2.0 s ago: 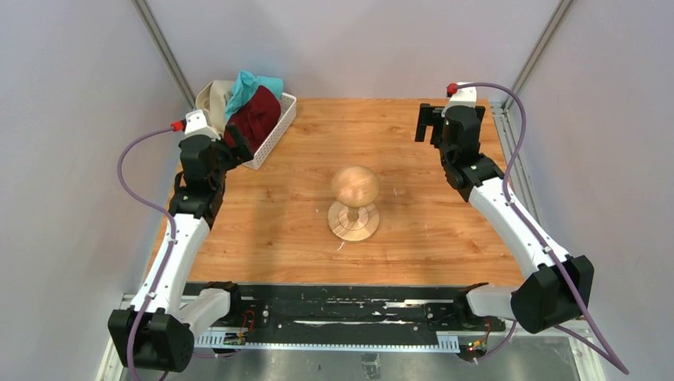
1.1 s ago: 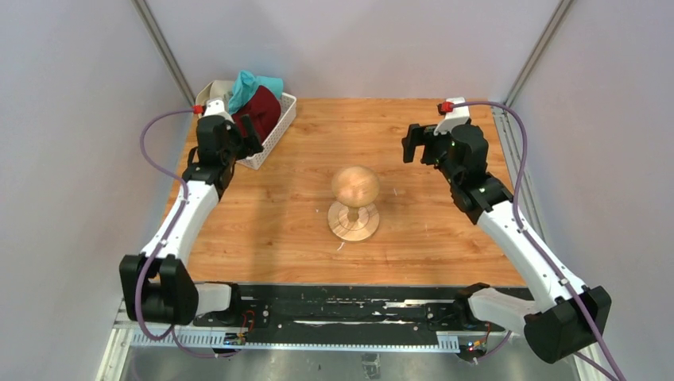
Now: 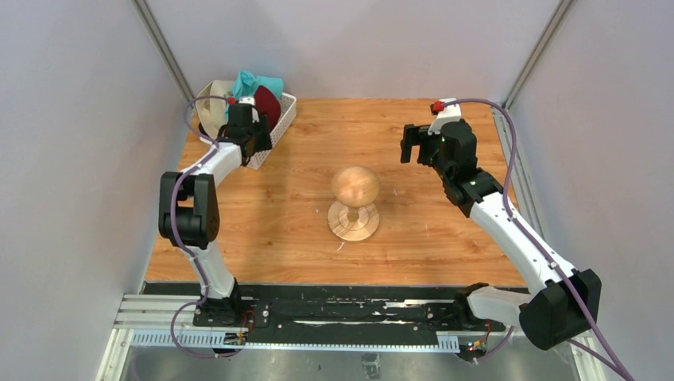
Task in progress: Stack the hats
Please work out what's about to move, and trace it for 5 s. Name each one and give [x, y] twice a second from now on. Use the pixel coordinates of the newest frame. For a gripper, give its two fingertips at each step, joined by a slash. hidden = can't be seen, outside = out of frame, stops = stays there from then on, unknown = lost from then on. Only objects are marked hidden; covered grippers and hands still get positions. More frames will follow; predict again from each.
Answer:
maroon bucket hat: [255, 118] [255, 118] [238, 128] [236, 136] [236, 143] stops
white plastic basket: [252, 127] [252, 127] [230, 135] [226, 143] [226, 149] stops
teal hat: [251, 92] [251, 92] [223, 107] [220, 115] [220, 121] stops
beige hat: [216, 105] [216, 105] [197, 129] [195, 138] [193, 145] stops
robot's left gripper: [250, 145]/[267, 142] [257, 145]/[265, 145] [261, 146]/[261, 146] [258, 159]/[258, 159] [249, 168]/[266, 166] [249, 146]/[271, 143] [272, 179]/[294, 179] [298, 217]/[321, 221] [331, 243]/[353, 253] [345, 247]/[366, 259] [340, 249]/[361, 259]
robot's right gripper: [403, 142]/[436, 138] [403, 142]/[436, 138] [403, 142]/[436, 138] [402, 142]/[435, 138] [402, 142]/[435, 139] [402, 142]/[435, 139] [408, 128]/[442, 126] [409, 128]/[443, 127] [415, 126]/[448, 126] stops

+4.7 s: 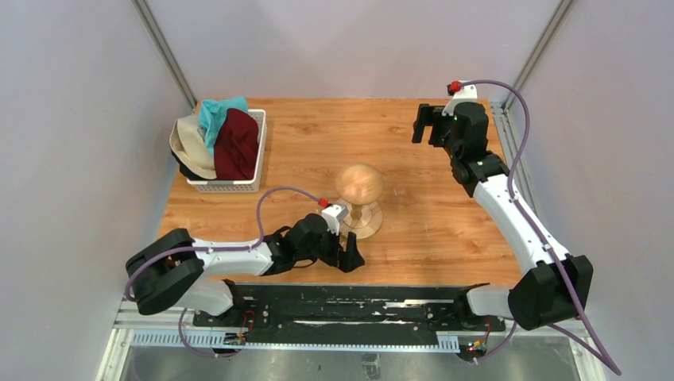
wooden hat stand: [358, 201] [358, 201] [358, 201] [358, 201] [358, 201] [358, 201] [358, 201] [358, 197] [357, 193] [357, 186] [356, 175]
robot's left gripper: [343, 250]/[364, 261] [338, 242]/[359, 252] [336, 252]/[354, 253] [354, 250]/[366, 247] [358, 246]/[369, 242] [360, 246]/[371, 241] [363, 242]/[374, 237] [366, 234]/[378, 228] [367, 226]/[378, 219] [366, 218]/[377, 211] [364, 202]/[374, 194]
robot's right gripper: [417, 124]/[450, 124] [415, 137]/[447, 138] [418, 140]/[451, 141] [418, 140]/[451, 142] [418, 140]/[451, 141] [419, 140]/[451, 141] [419, 141]/[452, 142] [420, 142]/[453, 143] stops

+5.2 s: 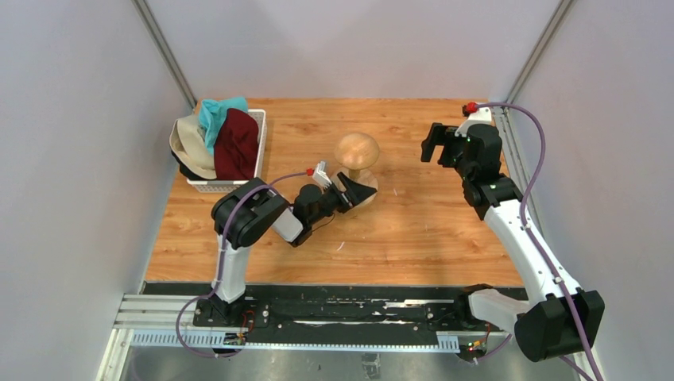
maroon bucket hat: [236, 144] [236, 144] [236, 144] [236, 144] [236, 144] [236, 144] [236, 144] [237, 126] [238, 108] [256, 99] [287, 100]
robot's left gripper: [364, 196]/[375, 189] [353, 198]/[365, 191] [327, 189]/[345, 185] [274, 159]/[303, 155] [228, 144]/[248, 135] [228, 153]/[240, 145] [236, 149]/[244, 144] [238, 143]/[238, 143] [226, 102]/[226, 102] [237, 96]/[237, 96] [259, 92]/[259, 92]
robot's right gripper: [425, 143]/[458, 145] [425, 142]/[458, 145] [424, 141]/[457, 144] [421, 139]/[453, 142] [419, 138]/[450, 140] stops

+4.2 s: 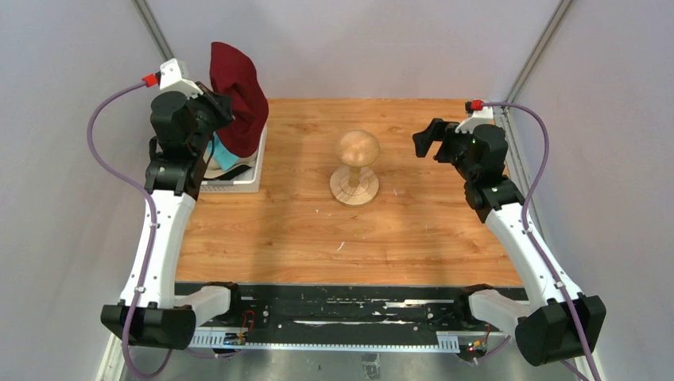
maroon bucket hat: [239, 99] [270, 99] [302, 100] [331, 113] [356, 125] [356, 140] [353, 159] stops
robot's left gripper: [228, 97]/[228, 97] [250, 92]/[250, 92] [281, 97]/[281, 97] [319, 112]/[319, 112] [342, 114]/[342, 114] [351, 122]/[351, 122] [348, 123]/[361, 123] [341, 119]/[360, 118] [306, 142]/[329, 140] [298, 150]/[321, 147] [298, 151]/[322, 148]
robot's right gripper: [415, 135]/[445, 137] [415, 135]/[445, 137] [415, 136]/[445, 138] [418, 135]/[448, 137] [421, 135]/[452, 138] [426, 135]/[457, 139] [426, 136]/[456, 141] [420, 137]/[449, 140] [401, 141]/[425, 141] [388, 143]/[409, 143] [378, 137]/[400, 137]

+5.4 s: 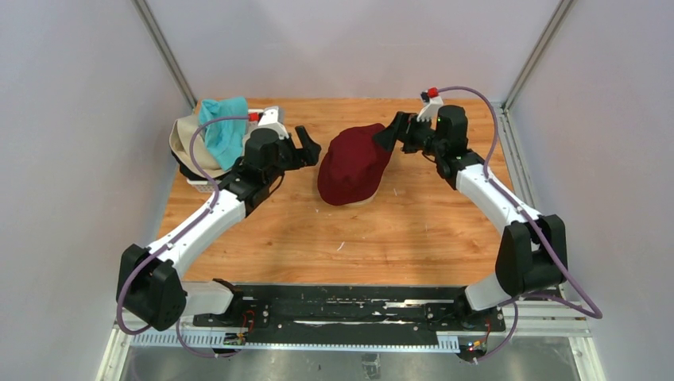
robot's left gripper: [294, 149]/[318, 146] [292, 149]/[317, 145] [290, 148]/[315, 144] [283, 147]/[307, 140] [309, 163]/[321, 152] [316, 160]/[322, 149] [318, 167]/[323, 156] [321, 163]/[321, 158] stops
robot's right gripper: [373, 137]/[395, 136] [372, 135]/[394, 135] [373, 136]/[394, 136] [391, 128]/[411, 132] [407, 136]/[415, 144] [405, 142]/[405, 150] [404, 145]/[404, 153] [404, 145]/[404, 153] [404, 145]/[403, 154] [403, 145]/[403, 154] [397, 146]/[397, 154]

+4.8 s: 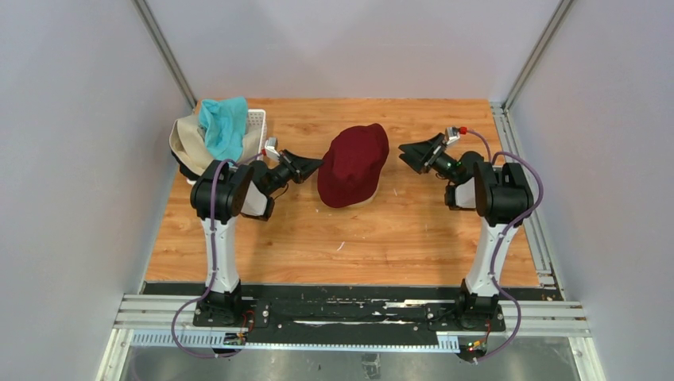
robot's left gripper: [323, 161]/[323, 161] [323, 160]/[323, 160] [323, 159]/[323, 159] [323, 158]/[323, 158] [324, 156]/[324, 156] [324, 155]/[324, 155] [324, 155]/[324, 155] [321, 150]/[321, 150] [317, 143]/[317, 143] stops
robot's right gripper: [400, 146]/[400, 154] [392, 149]/[392, 157] [385, 151]/[384, 156] [384, 153]/[384, 154] [383, 154]/[383, 157] [382, 152]/[382, 153] [381, 145]/[381, 146] [388, 147]/[388, 147] [395, 144]/[395, 145] stops

